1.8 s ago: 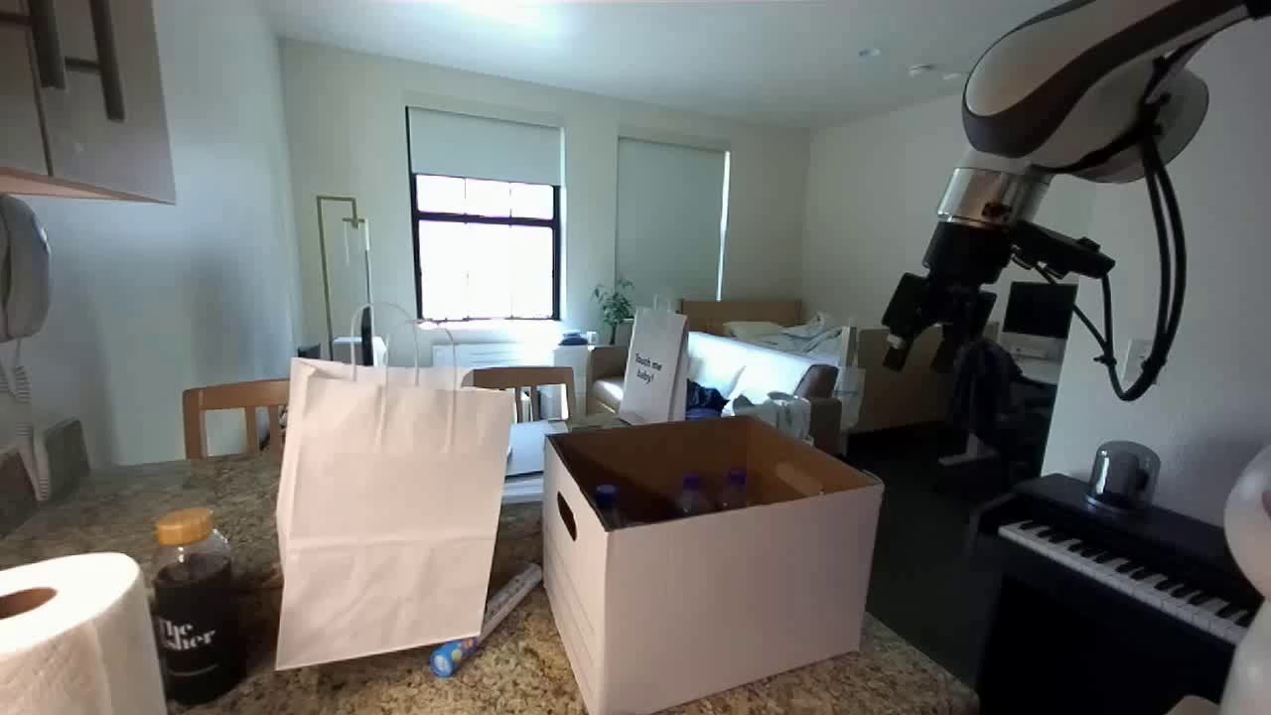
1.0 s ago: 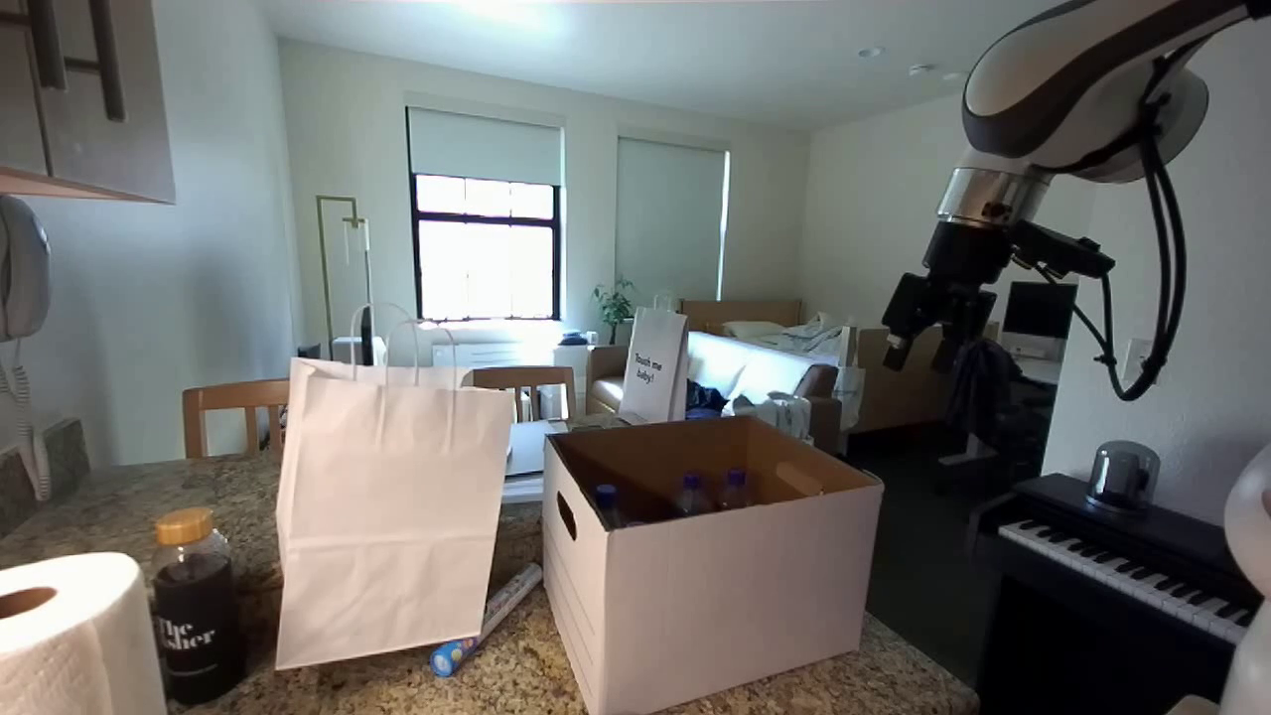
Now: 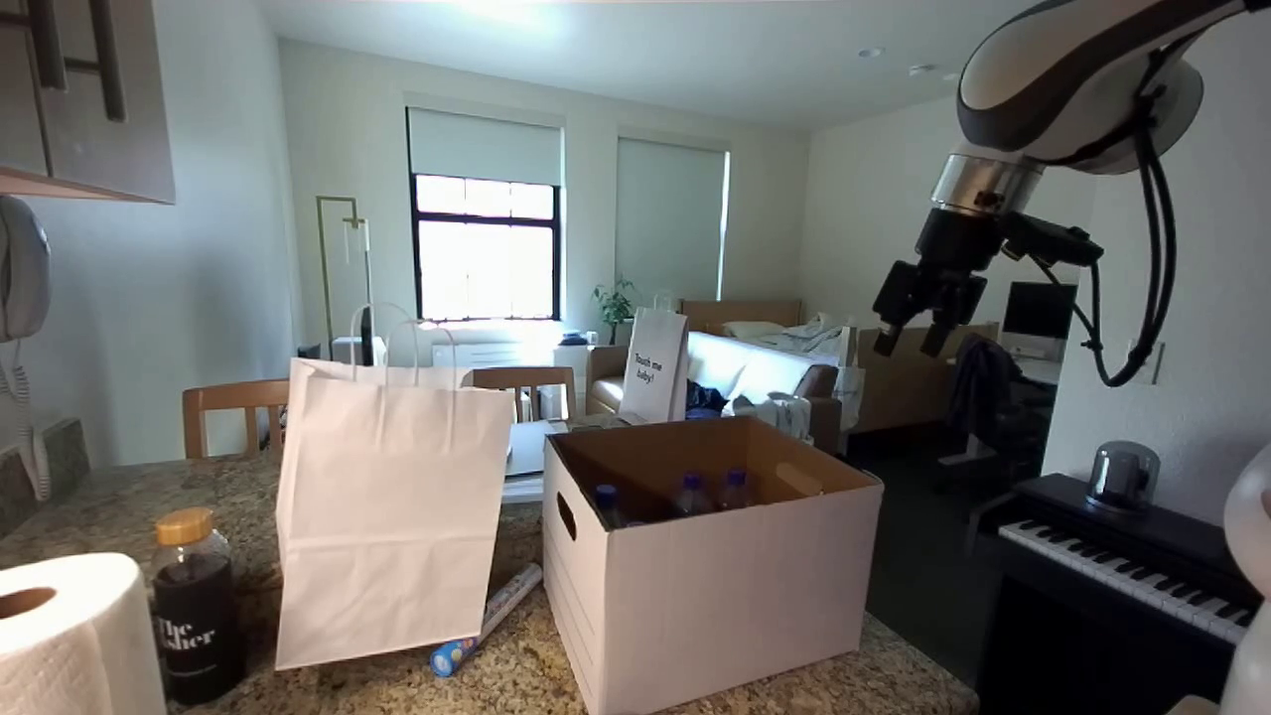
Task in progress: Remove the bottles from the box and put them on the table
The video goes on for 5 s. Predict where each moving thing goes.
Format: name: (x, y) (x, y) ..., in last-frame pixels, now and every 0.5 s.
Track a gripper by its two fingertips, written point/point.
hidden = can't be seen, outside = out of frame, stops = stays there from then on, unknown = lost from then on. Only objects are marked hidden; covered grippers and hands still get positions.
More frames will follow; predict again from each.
gripper: (928, 356)/(883, 355) (878, 357)/(829, 360) (863, 362)/(813, 362) (850, 345)/(803, 353) (765, 346)/(728, 368) (758, 391)/(726, 417) (755, 388)/(721, 412) (738, 425)/(699, 437) (694, 464)/(655, 473) (717, 483)/(679, 491) (706, 481)/(668, 490)

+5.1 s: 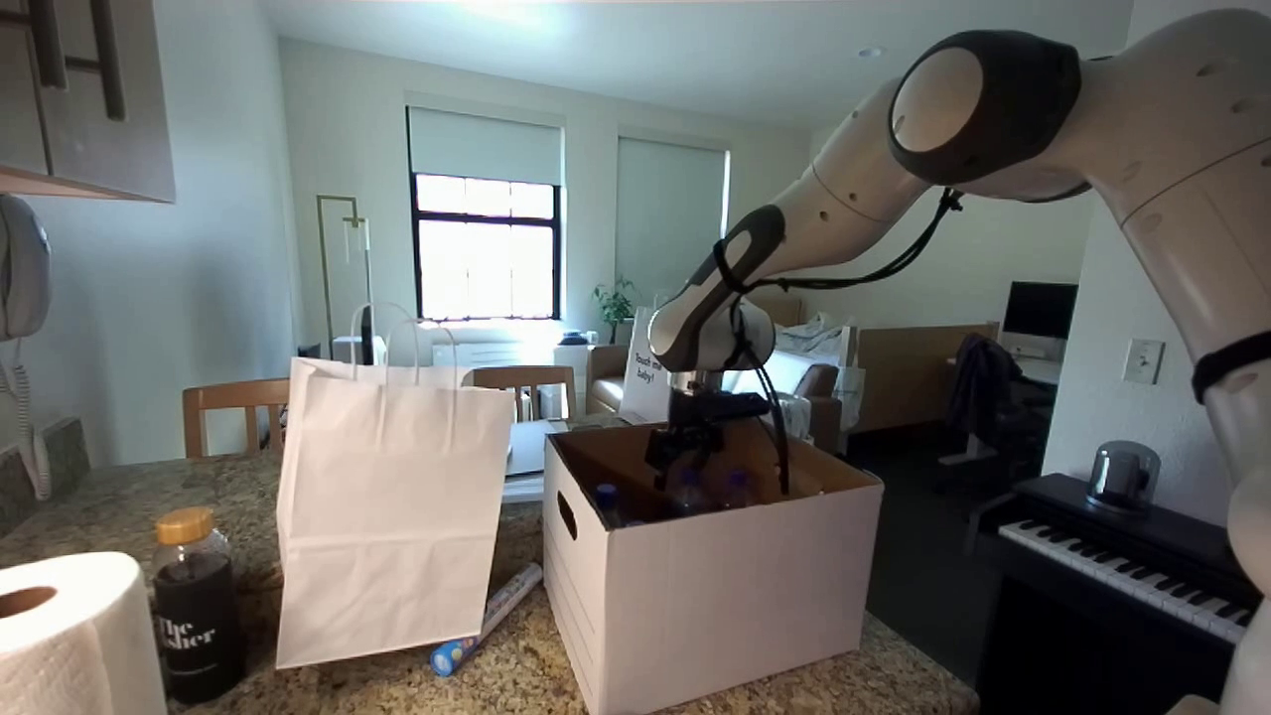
gripper: (698, 480)/(662, 490) (688, 464)/(655, 475) (692, 463)/(663, 476) (716, 473)/(687, 484) (721, 486)/(697, 495) (708, 495)/(698, 499) (712, 490)/(697, 496) (709, 471)/(681, 484) (710, 495)/(686, 506) (711, 500)/(701, 504) (706, 495)/(704, 495)

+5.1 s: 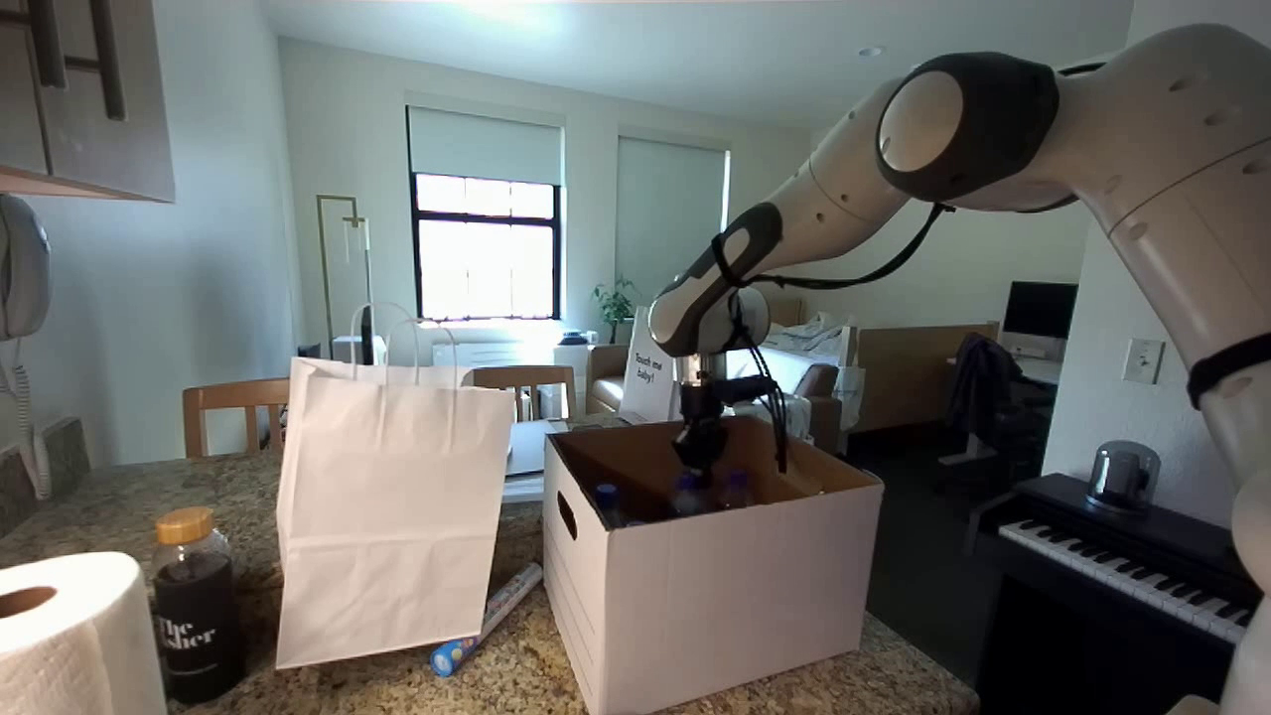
gripper: (706, 488)/(702, 490) (704, 481)/(685, 491) (707, 471)/(677, 487) (705, 484)/(686, 494) (698, 496)/(696, 497) (701, 492)/(694, 495) (701, 473)/(679, 485) (697, 459)/(666, 475) (704, 474)/(670, 487) (701, 489)/(672, 497) (697, 488)/(675, 495)

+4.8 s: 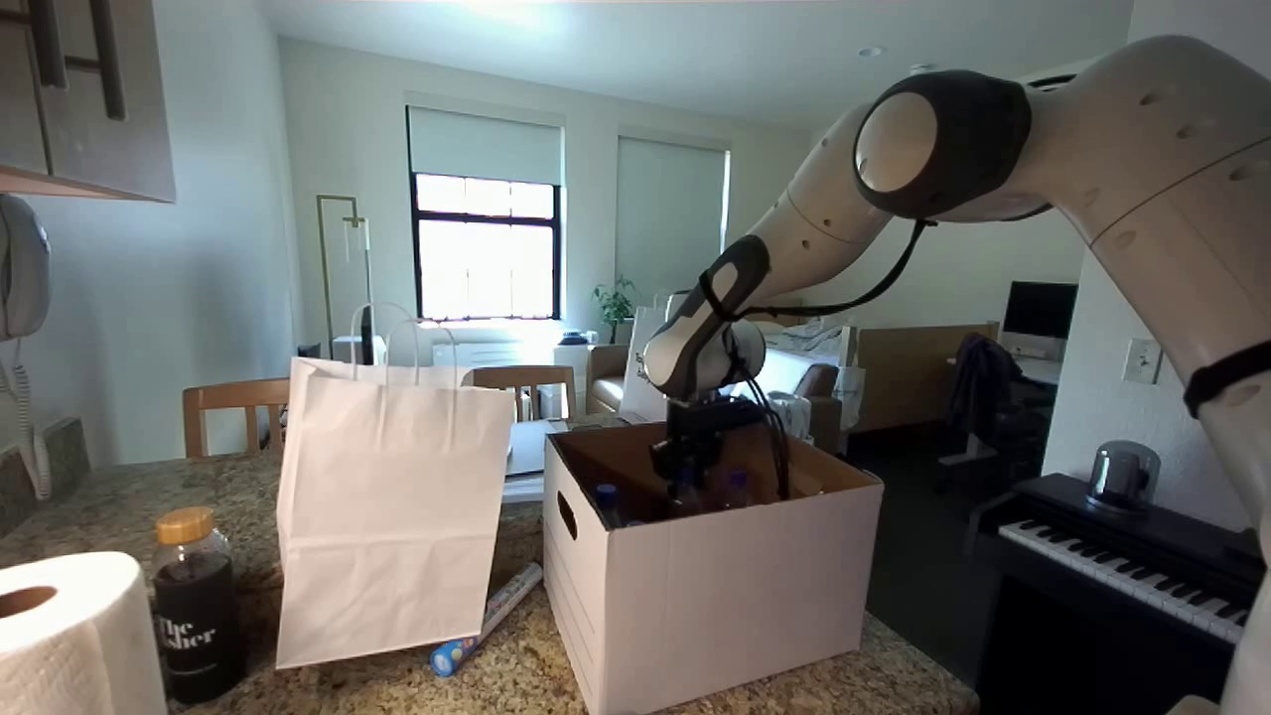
clear water bottle with blue cap: (687, 528) (687, 528) (689, 528) (687, 501) hidden hidden hidden hidden hidden hidden hidden
gripper: (698, 489)/(674, 496) (697, 488)/(676, 495) (700, 488)/(679, 495) (697, 469)/(677, 474) (704, 398)/(682, 399) (658, 346)/(631, 347) (638, 352)/(588, 357) (671, 372)/(616, 378) (721, 372)/(686, 390) (726, 396)/(706, 425) (741, 435)/(724, 459)

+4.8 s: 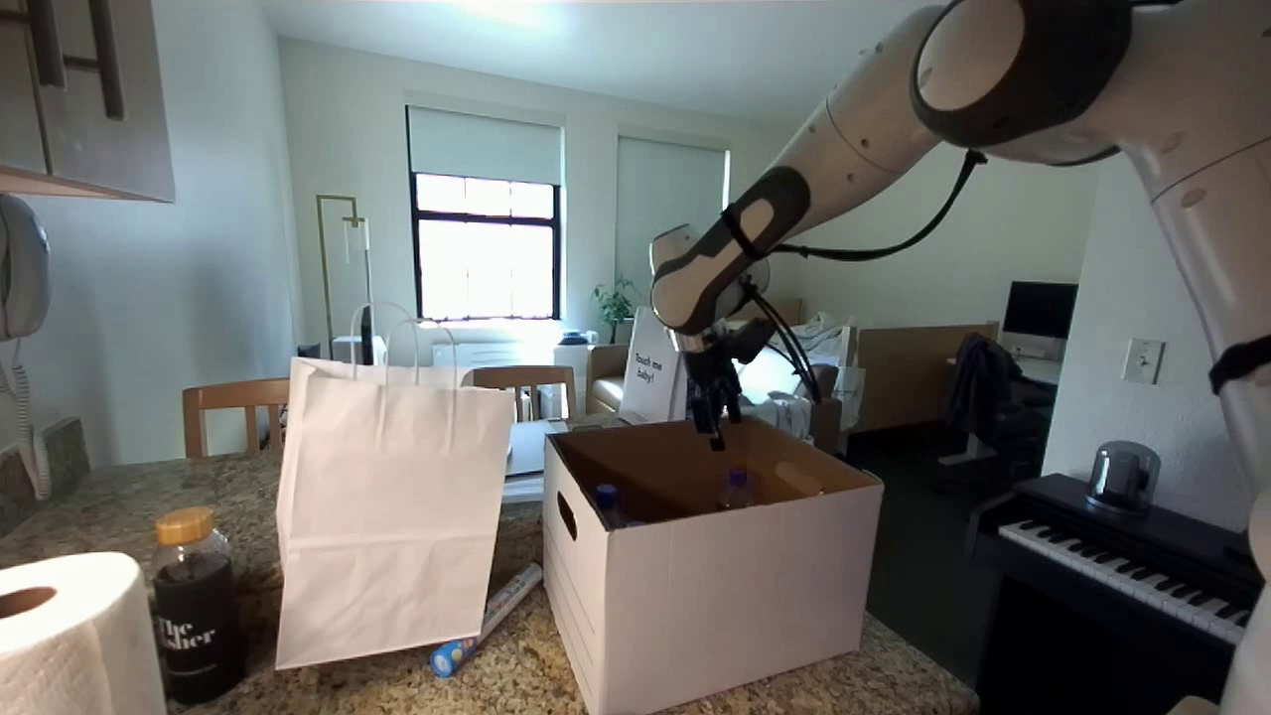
gripper: (737, 423)/(720, 448) (738, 449)/(718, 472) (734, 478)/(704, 495) (730, 482)/(699, 491) (738, 471)/(716, 475) (758, 472)/(718, 480) (750, 478)/(729, 483) (739, 474)/(737, 474) (744, 459)/(733, 461) (761, 468)/(730, 476) (758, 473)/(719, 485)

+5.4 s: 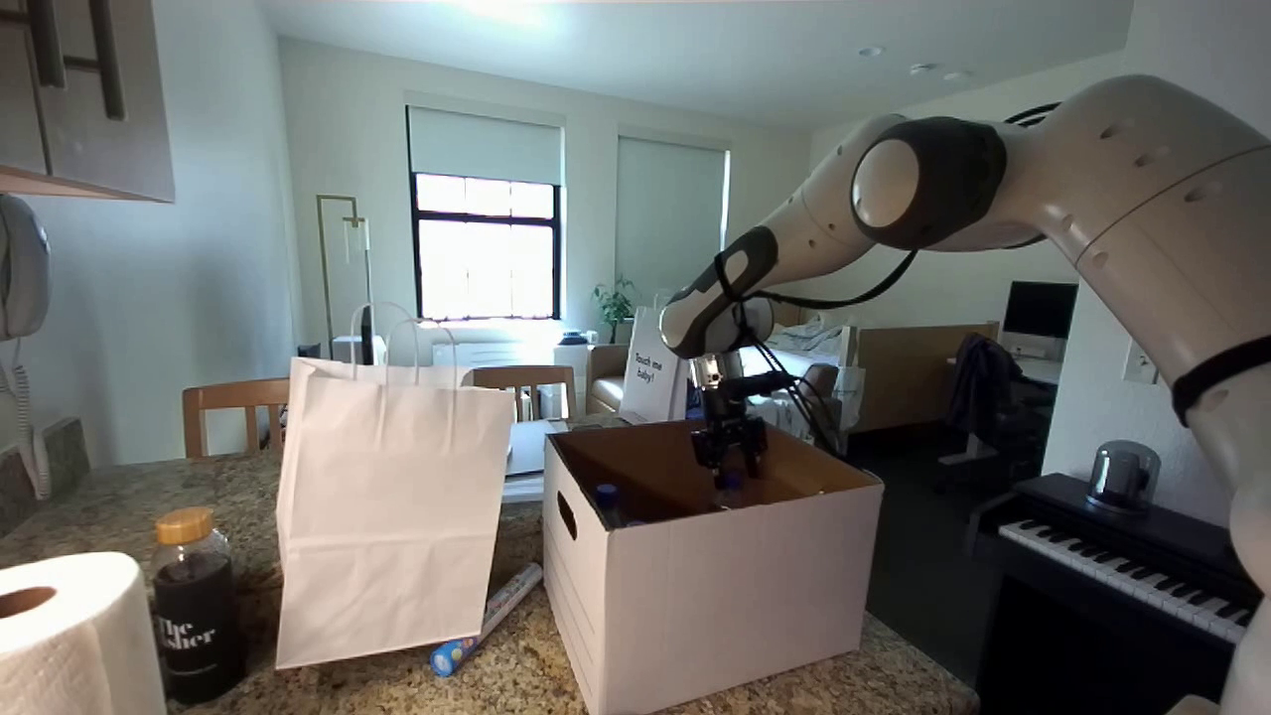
clear water bottle with blue cap: (729, 530) (729, 526) (727, 519) (731, 480) (731, 408) (666, 344) (530, 412) (496, 583) (505, 703) (494, 713) (451, 711)
gripper: (754, 478)/(723, 489) (736, 476)/(722, 481) (734, 475)/(721, 480) (730, 441)/(721, 445) (736, 347)/(730, 350) (657, 280)/(655, 285) (511, 324)/(514, 336) (469, 509)/(481, 522) (477, 642)/(497, 649) (462, 674)/(482, 679) (418, 648)/(436, 657)

